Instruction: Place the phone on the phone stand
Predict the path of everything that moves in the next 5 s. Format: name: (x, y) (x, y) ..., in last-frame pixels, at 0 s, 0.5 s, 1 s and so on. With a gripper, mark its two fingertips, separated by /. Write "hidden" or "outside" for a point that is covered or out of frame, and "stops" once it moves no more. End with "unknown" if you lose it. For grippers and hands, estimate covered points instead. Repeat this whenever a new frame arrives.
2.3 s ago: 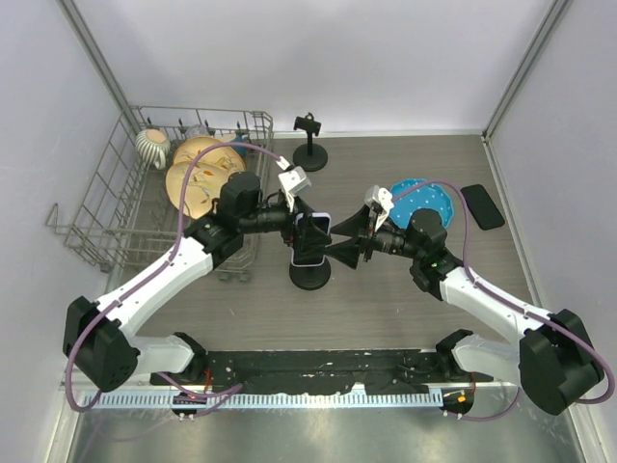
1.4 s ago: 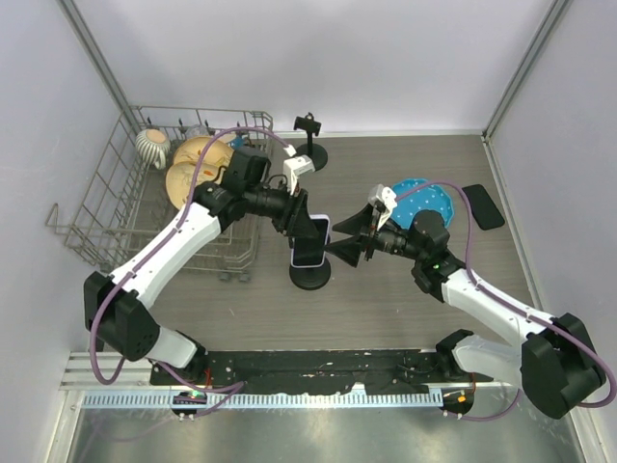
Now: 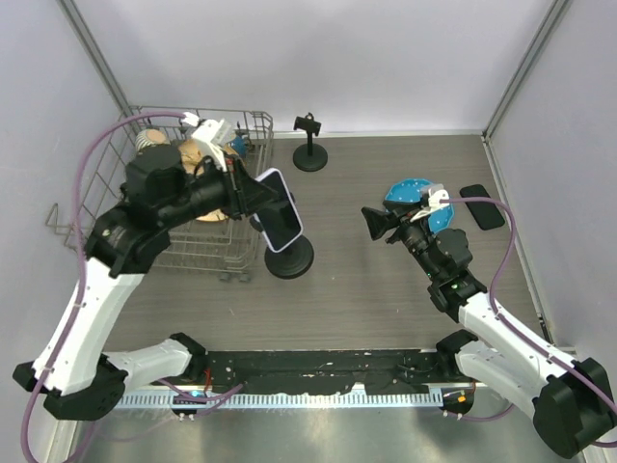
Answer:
phone in lavender case: (277, 210) (177, 225) (122, 243) hidden hidden hidden hidden (111, 284) stops
black phone stand: (284, 245) (196, 261) (135, 285) (125, 287) hidden (138, 305) hidden (136, 313) stops
robot's left gripper: (272, 190)/(276, 192) (149, 197)/(154, 197) (113, 222)/(119, 220) (100, 231)/(105, 227) (106, 234)/(110, 230) (97, 267)/(100, 262) (96, 290)/(99, 285) (86, 299)/(101, 273) (83, 294)/(103, 260) (81, 259)/(106, 236) (226, 165)/(253, 159)
robot's right gripper: (364, 208)/(384, 201) (366, 206)/(386, 200) (366, 206)/(386, 200) (363, 208)/(383, 202) (359, 211)/(379, 204) (355, 214)/(374, 207) (353, 215)/(372, 208) (352, 215)/(371, 208) (352, 215)/(371, 208) (350, 217)/(369, 210) (344, 185)/(363, 184)

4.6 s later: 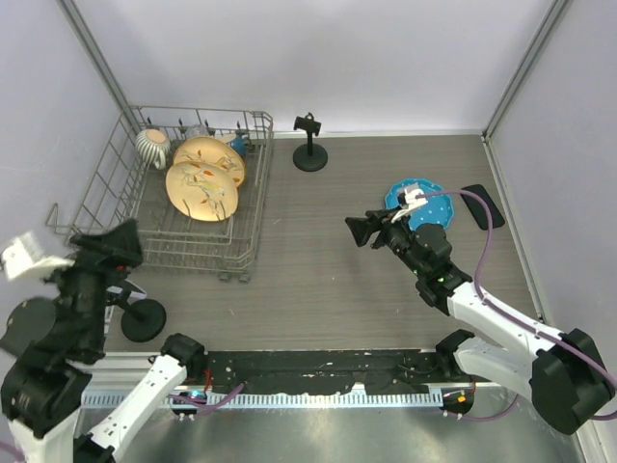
black phone stand: (309, 145) (309, 145) (310, 144) (311, 144) (311, 144) (312, 145) (316, 149) (322, 193) (314, 231) (312, 239) (311, 238)
robot's left gripper: (108, 231)/(136, 215) (246, 151)/(272, 146) (269, 115)/(297, 114) (276, 120)/(302, 121) (279, 122)/(304, 123) (280, 124)/(305, 126) (279, 123)/(305, 127) (289, 127)/(311, 134) (292, 132)/(310, 144) (293, 136)/(311, 150) (291, 136)/(309, 152)
robot's right gripper: (348, 218)/(367, 211) (340, 155)/(358, 158) (317, 135)/(327, 147) (319, 121)/(324, 134) (317, 120)/(320, 132) (313, 120)/(315, 130) (310, 125)/(312, 134) (326, 178)/(329, 188) (320, 220)/(323, 227) (320, 226)/(323, 231) (317, 220)/(322, 231)

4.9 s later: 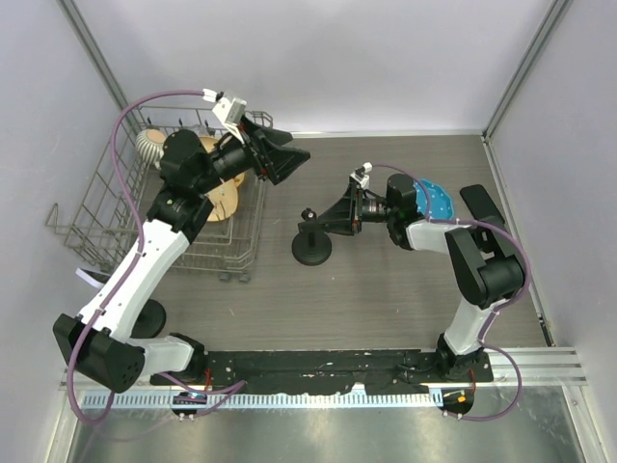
robot's left gripper: (292, 136)/(309, 152) (287, 140)/(306, 160) (280, 145)/(300, 166) (276, 146)/(298, 165) stops
robot's right gripper: (318, 221)/(320, 229) (360, 200)/(373, 211) (452, 163)/(476, 180) (502, 175)/(502, 175) (505, 168)/(505, 168) (472, 159)/(472, 159) (473, 181)/(473, 181) (483, 166)/(483, 166) (489, 186)/(489, 186) (487, 191)/(487, 191) (477, 204)/(477, 204)

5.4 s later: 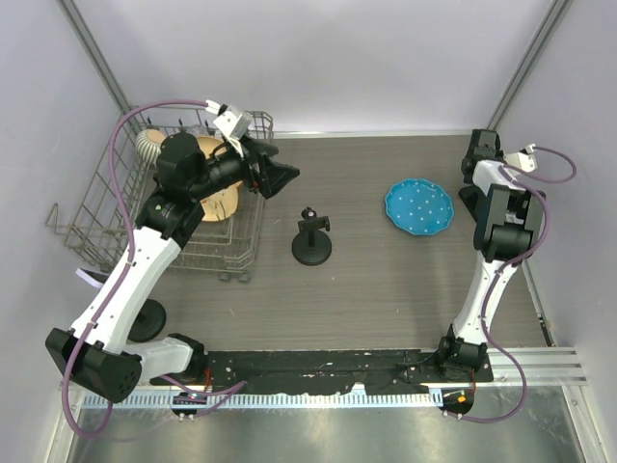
black phone: (481, 207) (481, 207) (481, 208) (474, 220) (463, 233) (438, 237) (419, 240) stops
blue dotted plate: (419, 206) (419, 206) (419, 206) (418, 207) (413, 207) (402, 205) (393, 203) stops
robot's right gripper: (488, 179)/(488, 179) (491, 178)/(491, 178) (491, 189)/(491, 189) (488, 196)/(488, 196) (475, 223)/(475, 223) (444, 236)/(447, 239) (416, 221)/(441, 236) (403, 238)/(430, 249) (403, 237)/(430, 249) (403, 238)/(428, 253) (408, 239)/(429, 256)

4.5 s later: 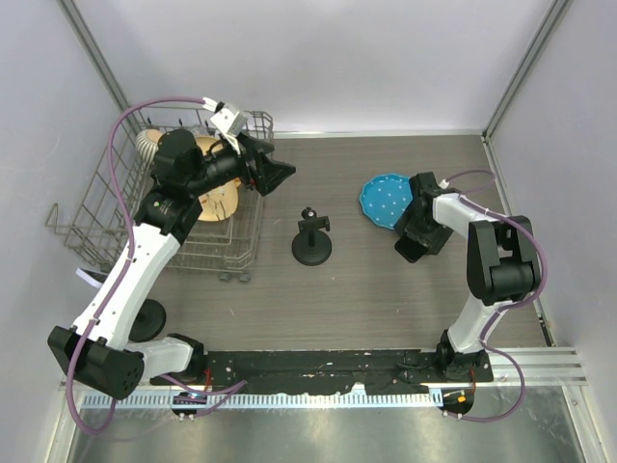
black phone: (419, 240) (421, 242) (417, 254) (411, 263) (411, 263) (411, 263) (411, 263) (411, 263) (409, 264) (417, 246) (414, 225)
robot's left gripper: (273, 147)/(294, 166) (273, 147)/(294, 166) (292, 139)/(307, 154) (327, 148)/(329, 148) (309, 141)/(318, 154) (298, 145)/(311, 165) (300, 147)/(313, 167) (302, 148)/(315, 169) (303, 150)/(317, 171) (319, 153)/(332, 170) (360, 174)/(372, 190)
robot's right gripper: (403, 238)/(428, 253) (408, 240)/(429, 256) (418, 242)/(442, 259) (424, 237)/(437, 245) (405, 241)/(433, 252) (401, 247)/(429, 257) (404, 250)/(433, 260) (401, 254)/(428, 265) (403, 252)/(425, 263) (411, 236)/(435, 246) (404, 213)/(428, 217)

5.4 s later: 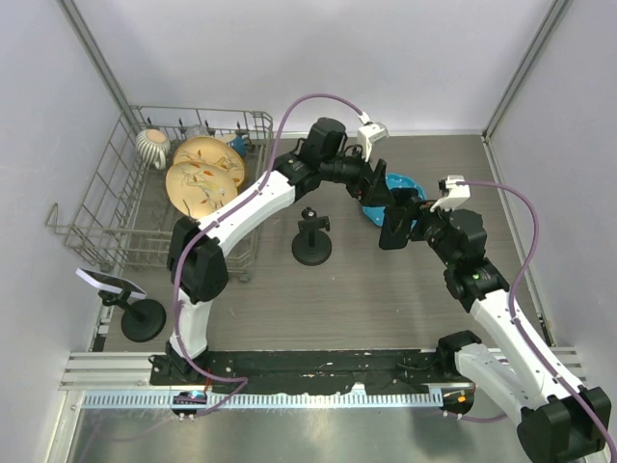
black phone: (398, 219) (397, 214) (352, 194) (337, 183) (309, 178) (299, 171) (340, 159) (319, 221) (304, 242) (291, 240) (277, 228)
robot's left gripper: (383, 190)/(396, 203) (400, 197)/(402, 199) (353, 185)/(355, 187) (320, 166)/(323, 167) (309, 174)/(310, 175) (254, 171)/(269, 180) (209, 194)/(241, 204) (268, 200)/(293, 224) (290, 228)/(308, 248) (299, 246)/(308, 253) (264, 214)/(276, 223)
robot's right gripper: (388, 209)/(413, 209) (386, 207)/(411, 204) (367, 221)/(390, 218) (353, 223)/(361, 214) (339, 215)/(339, 211) (300, 170)/(300, 168) (362, 169)/(363, 167) (347, 228)/(345, 226) (329, 246)/(327, 244) (324, 245)/(322, 243) (296, 209)/(295, 192)

